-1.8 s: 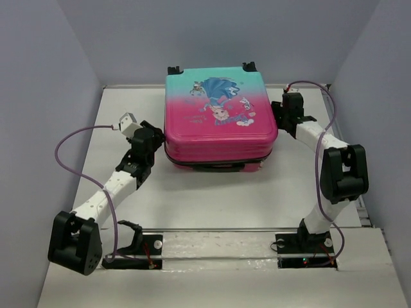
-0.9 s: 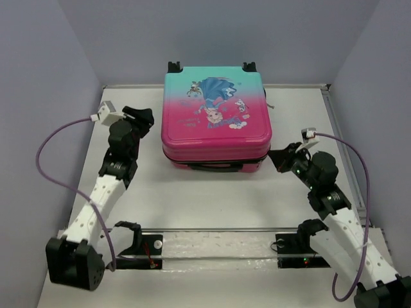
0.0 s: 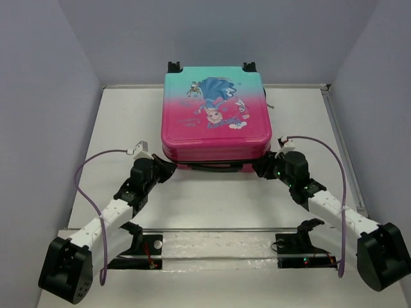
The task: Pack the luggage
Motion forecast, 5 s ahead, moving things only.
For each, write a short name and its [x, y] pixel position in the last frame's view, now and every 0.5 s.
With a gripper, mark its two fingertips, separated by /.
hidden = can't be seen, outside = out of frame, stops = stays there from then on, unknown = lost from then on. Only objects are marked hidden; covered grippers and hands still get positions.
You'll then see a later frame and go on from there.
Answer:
pink and teal suitcase: [216, 119] [215, 117] [208, 114] [207, 115] [208, 115] [221, 119] [231, 123] [242, 126] [249, 127] [250, 127] [237, 124]
robot's left gripper: [175, 164]/[175, 164] [174, 160]/[174, 160] [184, 151]/[184, 151] [136, 110]/[139, 107] [145, 117]/[146, 116] [180, 134]/[180, 133] [173, 143]/[174, 142] [162, 102]/[172, 92] [184, 83]/[195, 74] [199, 81]/[207, 71] [180, 89]/[182, 79]
robot's right gripper: [252, 165]/[259, 164] [244, 169]/[245, 169] [214, 174]/[215, 174] [229, 169]/[230, 169] [227, 172]/[229, 172] [219, 173]/[221, 173] [215, 182]/[217, 181] [248, 174]/[249, 174] [260, 176]/[261, 176] stops

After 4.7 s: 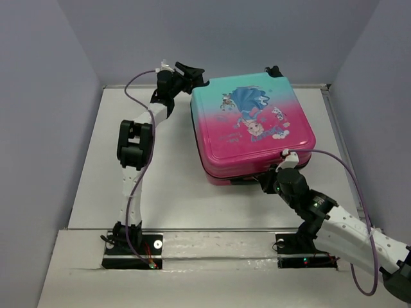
pink and teal suitcase: [250, 127] [229, 123] [229, 123] [229, 122] [230, 122] [231, 122] [235, 120] [235, 120] [235, 120] [235, 119] [242, 124]
robot's left gripper: [200, 81]/[203, 71] [154, 82]/[157, 72] [145, 48]/[145, 47] [165, 97]/[172, 84] [171, 92]/[174, 80] [171, 84]/[175, 72] [168, 31]/[168, 31] [162, 67]/[164, 65] [177, 150]/[178, 150] [195, 160]/[195, 160] [196, 158]/[196, 158]
robot's right gripper: [259, 176]/[260, 176] [255, 167]/[256, 167] [255, 169]/[255, 169] [254, 170]/[254, 170] [253, 172]/[253, 172] [253, 172]/[253, 172] [252, 171]/[252, 171] [248, 176]/[257, 175] [246, 173]/[255, 171] [241, 168]/[241, 168] [204, 185]/[204, 185]

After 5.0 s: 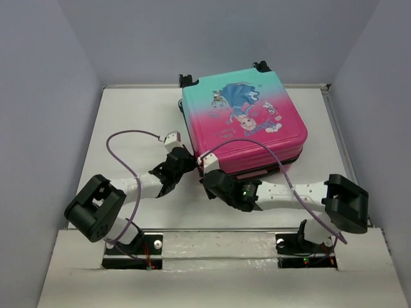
pink and teal suitcase: [242, 124] [244, 127] [246, 130] [246, 130] [246, 130] [246, 130] [210, 124] [189, 122] [178, 123] stops
robot's left gripper: [195, 157]/[195, 157] [160, 97]/[171, 85] [181, 89]/[193, 78] [183, 87]/[194, 78] [186, 89]/[199, 79] [184, 88]/[190, 81] [123, 120]/[125, 110] [116, 139]/[119, 128] [99, 133]/[103, 121] [86, 140]/[95, 119] [144, 156]/[144, 156]
robot's right gripper: [202, 184]/[202, 184] [215, 193]/[215, 193] [216, 196]/[216, 196] [217, 196]/[217, 196] [219, 195]/[219, 195] [223, 190]/[223, 190] [234, 170]/[234, 170] [225, 171]/[225, 171] [222, 170]/[222, 170] [219, 175]/[219, 175] [219, 181]/[227, 177]

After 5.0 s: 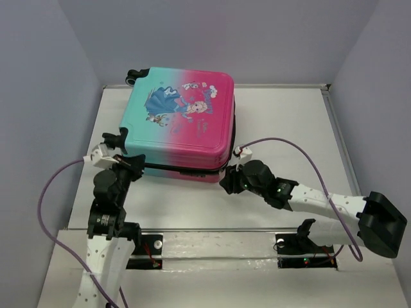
pink and teal suitcase: [178, 123] [181, 120] [184, 116] [186, 113] [188, 112] [189, 111] [189, 111] [190, 111] [191, 112] [195, 115] [207, 116]
robot's left gripper: [144, 156]/[144, 156] [180, 180]/[180, 180] [180, 169]/[180, 169] [192, 161]/[192, 161] [170, 127]/[179, 124] [110, 115]/[123, 100] [116, 113]/[125, 101] [121, 113]/[129, 101] [123, 111]/[127, 100] [123, 121]/[127, 110] [160, 135]/[165, 126]
robot's right gripper: [219, 181]/[227, 177] [216, 174]/[222, 172] [225, 170]/[226, 170] [205, 173]/[206, 172] [209, 172]/[210, 172] [207, 173]/[208, 173] [206, 174]/[207, 174] [206, 174]/[207, 174] [206, 175]/[207, 174] [202, 171]/[203, 171] [228, 168]/[229, 168]

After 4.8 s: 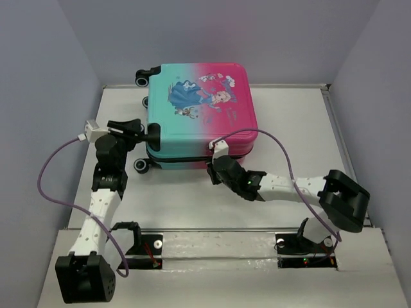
pink and teal suitcase: [199, 117] [224, 116] [232, 118] [255, 109] [256, 108] [256, 108] [256, 108] [243, 110] [229, 113] [218, 115] [218, 116]
robot's left gripper: [136, 130]/[141, 121] [178, 139]/[184, 131] [189, 147]/[196, 141] [234, 144]/[243, 141] [174, 107]/[191, 101] [163, 100]/[180, 103] [179, 86]/[193, 94] [188, 94]/[197, 100] [175, 109]/[187, 112] [153, 130]/[168, 129] [172, 99]/[192, 101]
robot's right gripper: [207, 170]/[208, 170] [212, 175]/[213, 174] [207, 187]/[208, 186] [211, 202]/[212, 202] [222, 195]/[222, 195] [230, 194]/[233, 193] [231, 196]/[236, 193] [242, 187]/[249, 185] [254, 163]/[262, 163] [251, 158]/[257, 157] [255, 166]/[261, 165]

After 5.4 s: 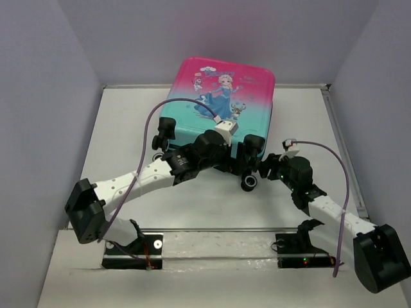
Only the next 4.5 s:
pink and teal suitcase: [218, 116] [218, 116] [218, 116] [216, 115] [215, 114] [211, 117] [210, 118] [215, 116] [219, 113] [220, 107]
robot's left gripper: [228, 158]/[247, 165] [244, 157]/[262, 165] [240, 160]/[259, 168] [243, 157]/[259, 163] [243, 154]/[259, 161] [266, 124]/[266, 124] [218, 147]/[233, 152] [223, 163]/[239, 171] [244, 153]/[258, 159] [255, 144]/[267, 150]
robot's right gripper: [256, 162]/[266, 162] [256, 161]/[258, 160] [256, 162]/[263, 161] [252, 159]/[257, 157] [253, 159]/[254, 158] [241, 171]/[242, 170] [236, 173]/[236, 173] [236, 173]/[236, 173] [242, 171]/[242, 171] [234, 155]/[234, 155]

